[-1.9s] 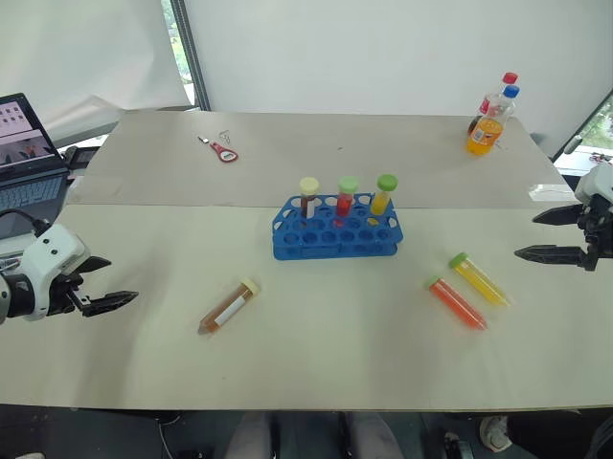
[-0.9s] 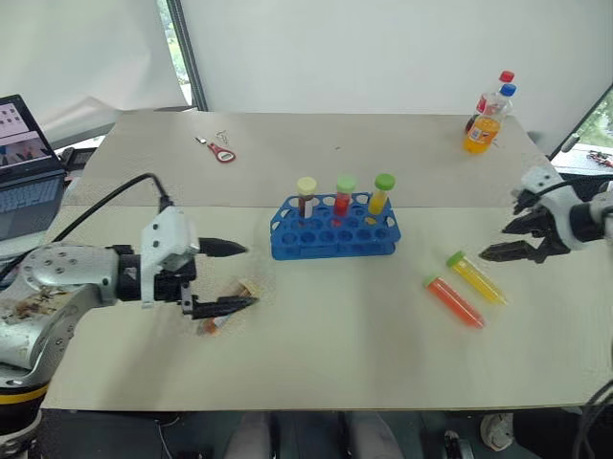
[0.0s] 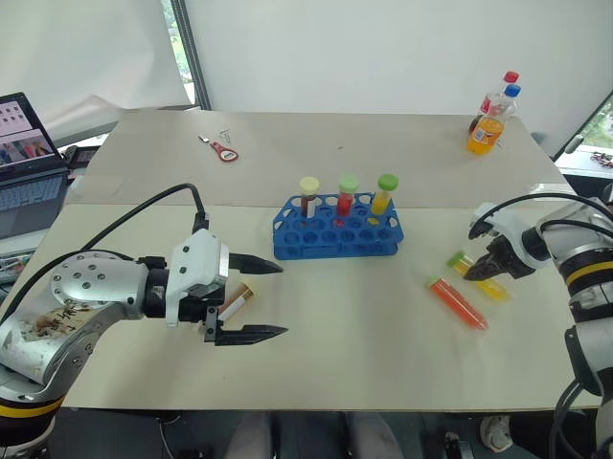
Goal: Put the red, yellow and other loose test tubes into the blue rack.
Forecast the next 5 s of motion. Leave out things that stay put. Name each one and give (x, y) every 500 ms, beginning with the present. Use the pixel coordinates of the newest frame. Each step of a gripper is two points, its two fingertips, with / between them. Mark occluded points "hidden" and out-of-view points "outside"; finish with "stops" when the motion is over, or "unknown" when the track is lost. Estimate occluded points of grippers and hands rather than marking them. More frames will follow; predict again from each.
yellow test tube with green cap: (479, 276) (416, 210) (393, 206) (386, 208) (389, 214) (393, 224) (390, 224) (390, 224) (390, 224) (390, 224) hidden
red test tube with green cap: (457, 303) (457, 303) (457, 303) (457, 303) (457, 303) (457, 303) (457, 303) (459, 304) (379, 251) (354, 213) (346, 207)
left gripper: (284, 271)/(288, 330) (263, 239)/(276, 294) (266, 236)/(279, 289) (268, 236)/(281, 288) (273, 232)/(289, 282) (274, 236)/(290, 285) (265, 271)/(275, 324) (268, 283)/(275, 340) (244, 268)/(256, 320) (243, 255)/(260, 304) (248, 245)/(267, 292)
right gripper: (482, 260)/(464, 277) (412, 203)/(401, 213) (396, 196)/(381, 203) (389, 198)/(373, 204) (401, 205)/(380, 210) (426, 222)/(398, 237) (462, 275)/(443, 297) (456, 285)/(439, 304) (381, 239)/(365, 255) (360, 203)/(341, 212) (352, 195)/(332, 202)

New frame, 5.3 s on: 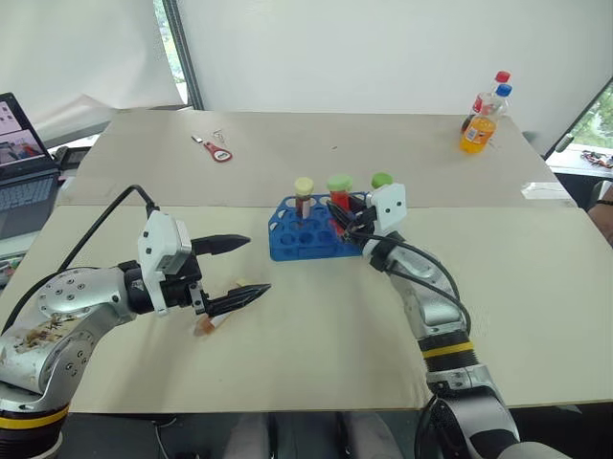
yellow test tube with green cap: hidden hidden (390, 215) (394, 217) (402, 218) stops
red test tube with green cap: (341, 207) (345, 213) (351, 223) (355, 224) (362, 225) stops
brown test tube with cream cap: (229, 306) (229, 306) (229, 306) (230, 306) (234, 298) (255, 271) (324, 207) (343, 209) (345, 208) (337, 217) (329, 226)
blue test tube rack: (332, 228) (333, 227) (334, 227) (339, 228) (346, 228) stops
left gripper: (251, 239)/(271, 285) (239, 238)/(259, 281) (222, 238)/(243, 279) (213, 285)/(234, 317) (236, 282)/(253, 301) (267, 254)/(278, 268) (327, 186)/(346, 198) (346, 189)/(364, 200) (347, 188)/(365, 199) (332, 195)/(356, 215) (317, 202)/(348, 230)
right gripper: (347, 194)/(327, 201) (363, 207)/(338, 221) (384, 225)/(351, 250) (376, 267)/(363, 308) (369, 277)/(360, 323) (388, 268)/(375, 312) (411, 263)/(389, 305) (423, 269)/(396, 308) (429, 268)/(398, 304) (437, 252)/(401, 283) (444, 236)/(403, 262)

